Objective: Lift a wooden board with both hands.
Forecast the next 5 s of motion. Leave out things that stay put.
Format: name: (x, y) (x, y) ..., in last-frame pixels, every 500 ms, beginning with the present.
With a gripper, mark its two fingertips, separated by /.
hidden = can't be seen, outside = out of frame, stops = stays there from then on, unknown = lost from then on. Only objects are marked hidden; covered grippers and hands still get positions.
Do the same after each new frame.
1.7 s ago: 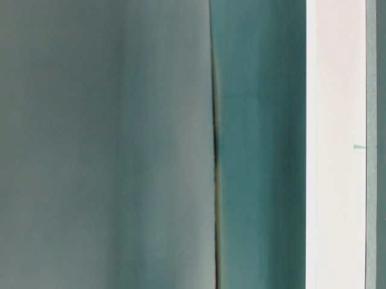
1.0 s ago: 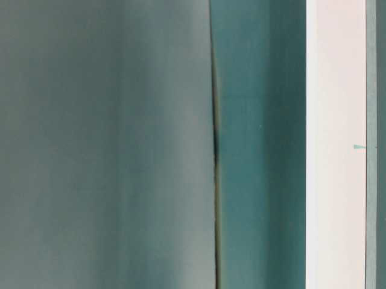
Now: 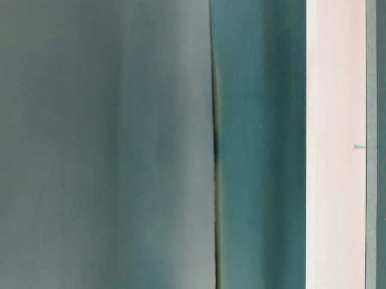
white wooden board: (336, 146) (336, 146) (336, 146) (336, 146) (336, 146) (336, 146) (336, 146) (330, 145) (304, 145) (210, 144) (129, 144)
right gripper: outside outside (230, 7)/(222, 3) (261, 5)/(250, 2) (312, 2)/(297, 0) (334, 4)/(331, 0) (341, 2)/(344, 0) (336, 0)/(339, 0) (329, 0)/(332, 0) outside outside

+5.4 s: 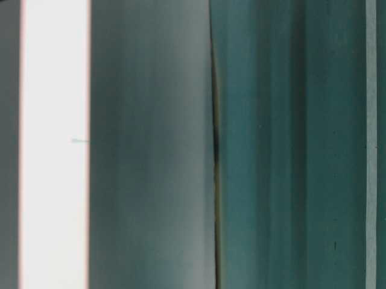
white wooden board: (54, 142) (5, 142) hidden hidden (141, 142) (179, 142) (246, 143) (294, 143) (314, 144) (327, 145) (336, 146)
right gripper: outside outside outside outside outside outside (256, 1)/(259, 0) (293, 1)/(296, 0) (315, 1)/(318, 0) (329, 2)/(332, 0) (338, 2)/(341, 0)
left gripper: outside outside outside outside outside outside (265, 288)/(268, 288) (292, 288)/(295, 288) outside outside outside

